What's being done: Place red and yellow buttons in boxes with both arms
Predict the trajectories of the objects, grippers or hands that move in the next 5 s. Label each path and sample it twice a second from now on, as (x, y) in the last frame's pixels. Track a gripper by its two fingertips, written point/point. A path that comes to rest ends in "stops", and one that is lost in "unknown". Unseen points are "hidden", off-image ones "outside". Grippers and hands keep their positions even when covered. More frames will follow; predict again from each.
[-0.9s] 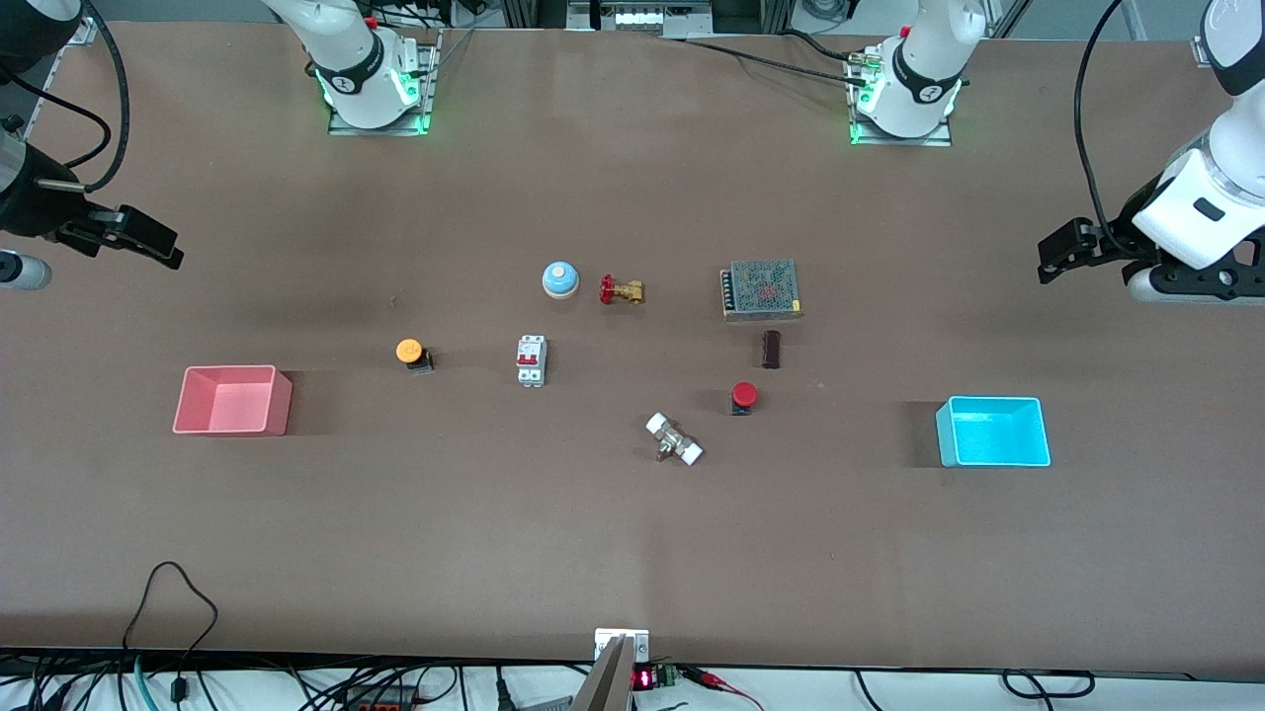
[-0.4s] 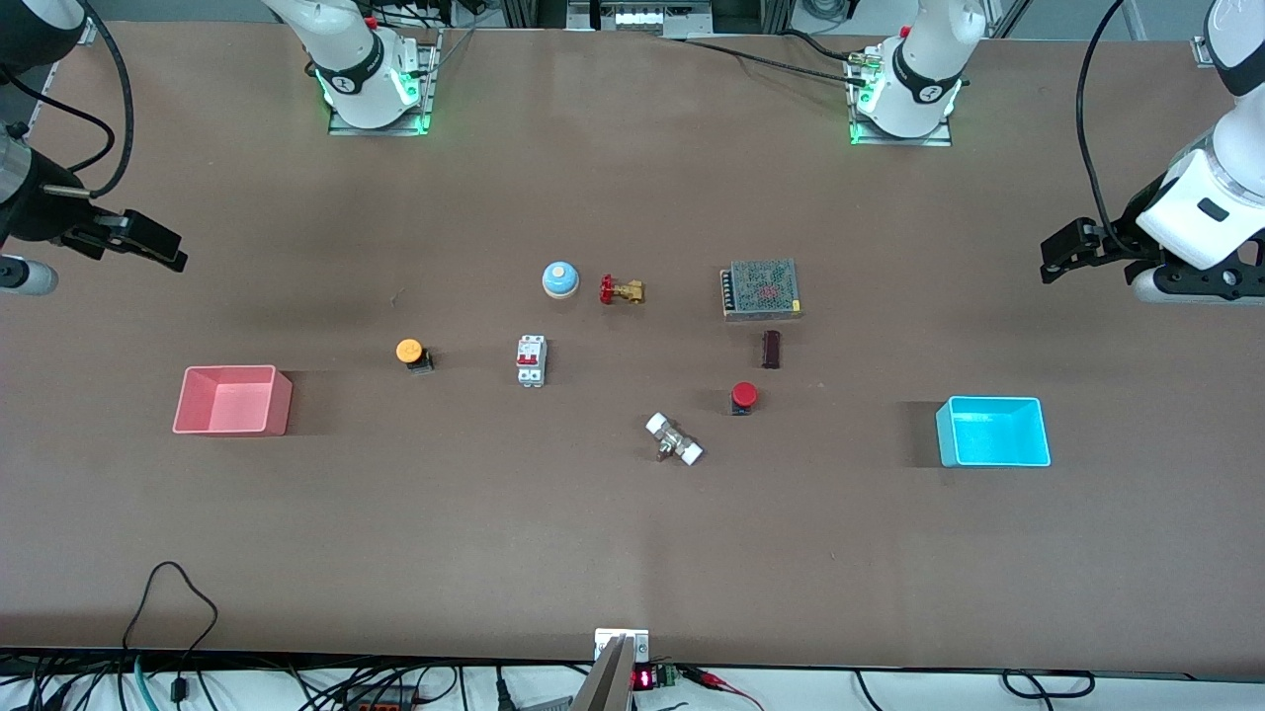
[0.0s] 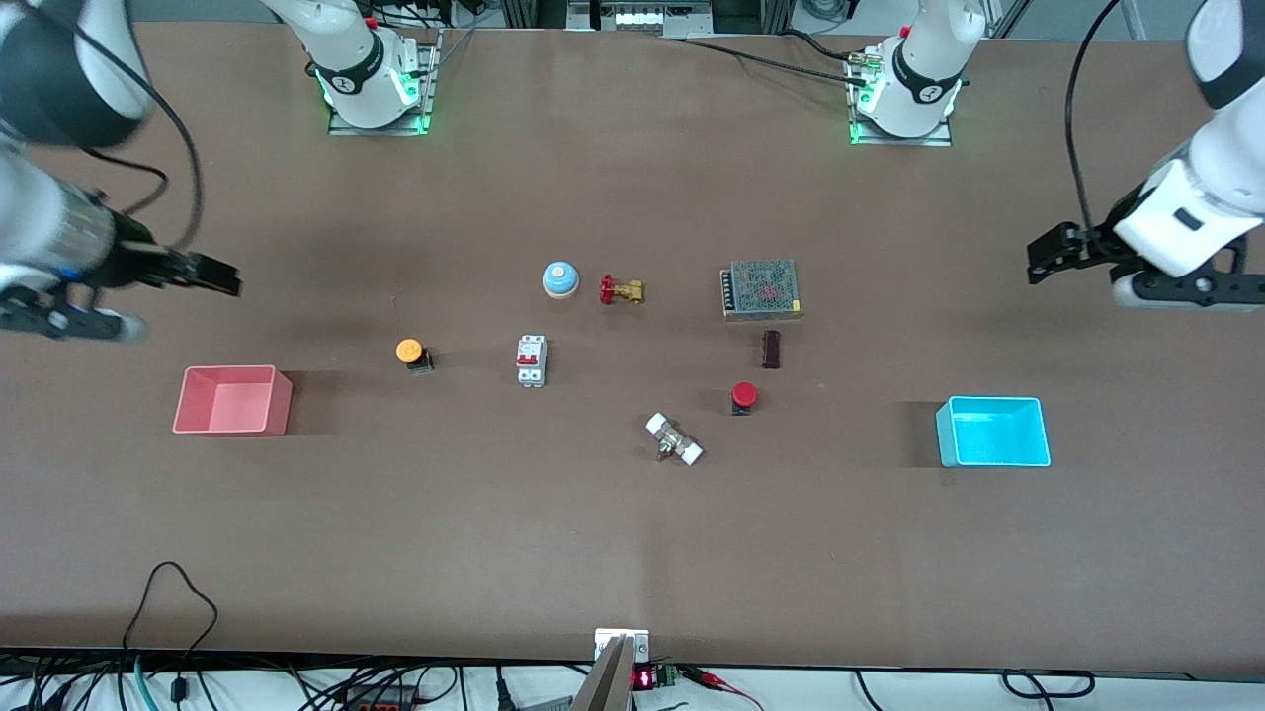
yellow push button: (413, 355) (413, 355) (413, 355) (413, 355) (413, 355) (405, 356) (376, 360) (347, 364) (300, 372) (235, 386) (223, 394)
red push button: (743, 399) (743, 399) (743, 399) hidden hidden hidden hidden hidden hidden (1002, 436) (1000, 431)
robot's left gripper: (1033, 278)/(1109, 280) (912, 336)/(979, 332) (774, 383)/(833, 379) (726, 411)/(781, 406) (717, 409)/(766, 405) (721, 402)/(759, 399) (719, 404)/(753, 402) (726, 405)/(748, 404) (765, 419)/(787, 417) (943, 446)/(969, 445) (1013, 434)/(1037, 434)
robot's right gripper: (164, 281)/(231, 288) (276, 343)/(335, 347) (353, 351)/(405, 354) (366, 360)/(417, 362) (377, 363)/(429, 362) (389, 363)/(438, 359) (406, 365)/(426, 363) (391, 372)/(411, 370) (258, 379)/(280, 379) (190, 388)/(211, 388) (208, 410)/(229, 411)

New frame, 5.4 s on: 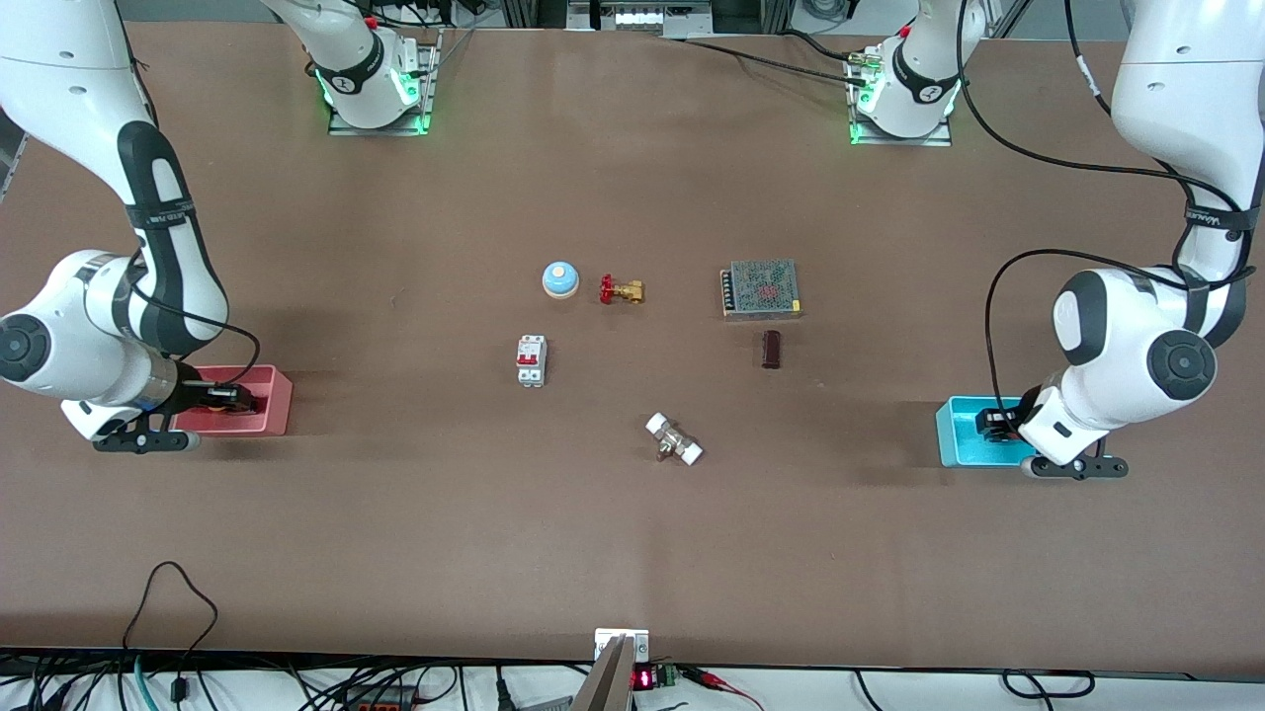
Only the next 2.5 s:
robot's left gripper: (986, 432)/(1008, 432) (975, 432)/(996, 432) (962, 431)/(1009, 431) (984, 423)/(1040, 423) (1048, 336)/(1120, 338) (1088, 227)/(1172, 230)
robot's right gripper: (226, 408)/(246, 408) (225, 407)/(256, 407) (205, 407)/(258, 406) (140, 355)/(204, 349) (79, 250)/(159, 244) (99, 261)/(175, 257)

